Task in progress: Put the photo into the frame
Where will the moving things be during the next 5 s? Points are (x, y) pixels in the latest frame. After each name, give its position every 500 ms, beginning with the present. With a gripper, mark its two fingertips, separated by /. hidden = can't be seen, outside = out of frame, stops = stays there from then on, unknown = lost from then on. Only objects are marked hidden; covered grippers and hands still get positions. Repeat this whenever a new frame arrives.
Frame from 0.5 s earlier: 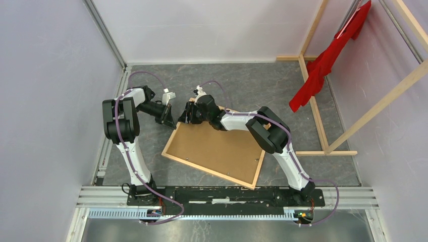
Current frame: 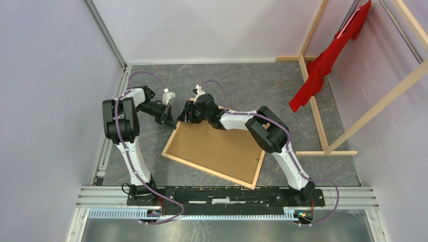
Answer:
wooden picture frame with photo: (220, 140) (220, 140) (220, 140) (220, 140) (220, 140) (220, 140) (220, 140) (220, 140) (216, 132) (210, 124) (207, 121)
robot's left gripper: (176, 128)/(176, 128) (176, 128)/(176, 128) (176, 128)/(176, 128) (176, 128)/(176, 128) (176, 128)/(176, 128) (170, 127)/(174, 128) (161, 121)/(168, 124) (159, 128)/(168, 135) (162, 132)/(166, 151) (163, 120)/(164, 140) (170, 115)/(170, 121)
robot's right gripper: (179, 119)/(186, 119) (182, 119)/(189, 119) (181, 122)/(188, 122) (178, 121)/(184, 121) (177, 121)/(184, 121) (188, 128)/(195, 124) (207, 173)/(212, 163) (210, 172)/(211, 167) (203, 160)/(203, 160) (193, 141)/(193, 141) (186, 131)/(192, 122)

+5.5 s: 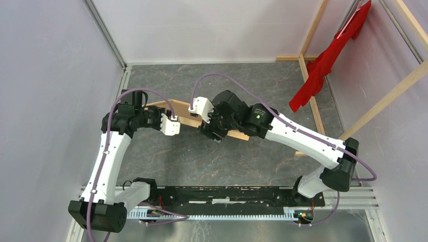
wooden picture frame with photo: (204, 119) (202, 116) (201, 112) (210, 112) (213, 125) (216, 124) stops
robot's left gripper: (170, 112)/(170, 117) (171, 107)/(171, 120) (148, 71)/(162, 90) (146, 74)/(160, 87) (152, 104)/(164, 111) (153, 111)/(166, 117) (154, 116)/(166, 122) (152, 117)/(165, 122) (153, 122)/(167, 122) (153, 114)/(168, 116) (158, 111)/(174, 114)
robot's right gripper: (206, 137)/(211, 121) (210, 126)/(212, 121) (211, 96)/(214, 93) (236, 93)/(240, 92) (241, 131)/(244, 132) (243, 126)/(247, 128) (238, 126)/(251, 130) (252, 116)/(269, 117) (291, 124)/(310, 128) (298, 125)/(317, 130) (292, 116)/(312, 119)

